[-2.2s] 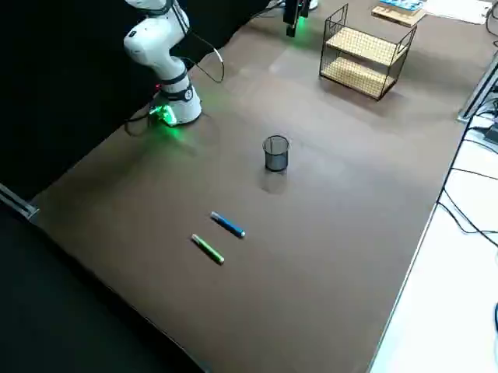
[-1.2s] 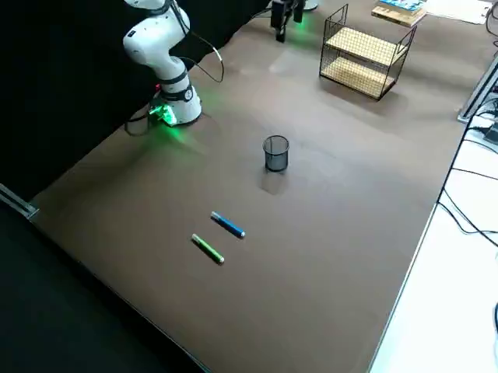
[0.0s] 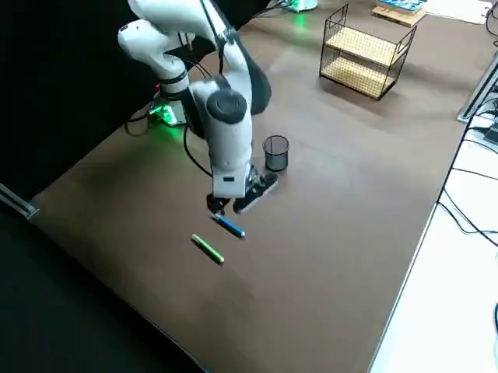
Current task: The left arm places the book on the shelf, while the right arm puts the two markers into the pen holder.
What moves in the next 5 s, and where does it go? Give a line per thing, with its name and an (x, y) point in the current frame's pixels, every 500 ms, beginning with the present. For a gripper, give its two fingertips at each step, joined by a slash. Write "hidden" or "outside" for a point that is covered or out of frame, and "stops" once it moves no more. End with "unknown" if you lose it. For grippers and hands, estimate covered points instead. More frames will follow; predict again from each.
blue marker: (228, 225) hidden hidden hidden hidden hidden (236, 214) hidden hidden hidden hidden
left gripper: (216, 215)/(226, 202) (219, 224)/(230, 210) (223, 232)/(234, 218) (226, 233)/(235, 223) (232, 230)/(237, 223) (239, 226)/(242, 218) (246, 223)/(248, 213) (254, 198)/(257, 189) (262, 165)/(267, 159) (271, 132)/(277, 128) (276, 128)/(282, 127)

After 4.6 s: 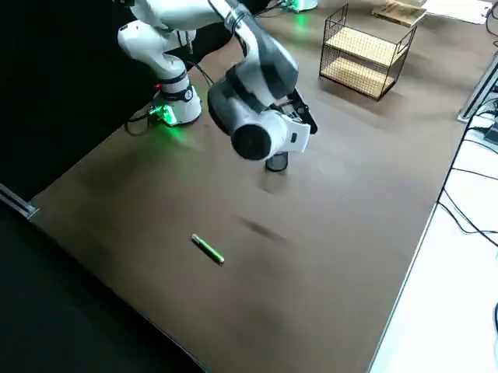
blue and white book: hidden hidden (382, 9) (374, 17) (371, 20) (369, 22) (366, 25) (364, 30) (362, 34) stops
left gripper: (272, 126)/(279, 122) (277, 128)/(283, 129) (281, 130)/(288, 135) (278, 122)/(297, 139) (256, 161)/(277, 170) (233, 203)/(255, 202) (213, 241)/(235, 232) (209, 251)/(227, 240) (205, 261)/(220, 248) (208, 260)/(218, 252) (220, 240)/(227, 237)
right gripper: outside outside outside (391, 5)/(394, 12) (388, 9)/(391, 15) (385, 12)/(389, 18) (383, 15)/(387, 22) (380, 20)/(385, 27) (378, 25)/(383, 32) (380, 21)/(385, 31) (381, 19)/(386, 31)

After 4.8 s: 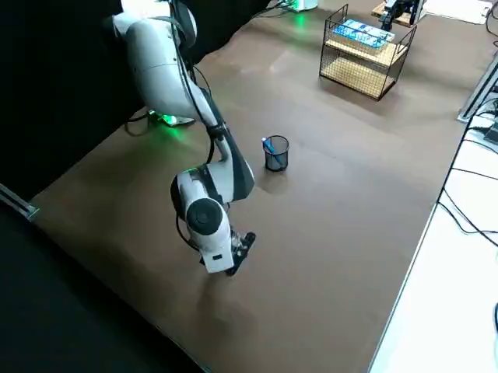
left gripper: (210, 259)/(217, 254) (234, 213)/(241, 211) (258, 167)/(265, 169) (278, 130)/(286, 134) (282, 127)/(289, 133) (285, 124)/(293, 133) (290, 117)/(301, 121) (294, 106)/(309, 103) (295, 97)/(309, 89) (296, 88)/(309, 75) (298, 77)/(311, 60)

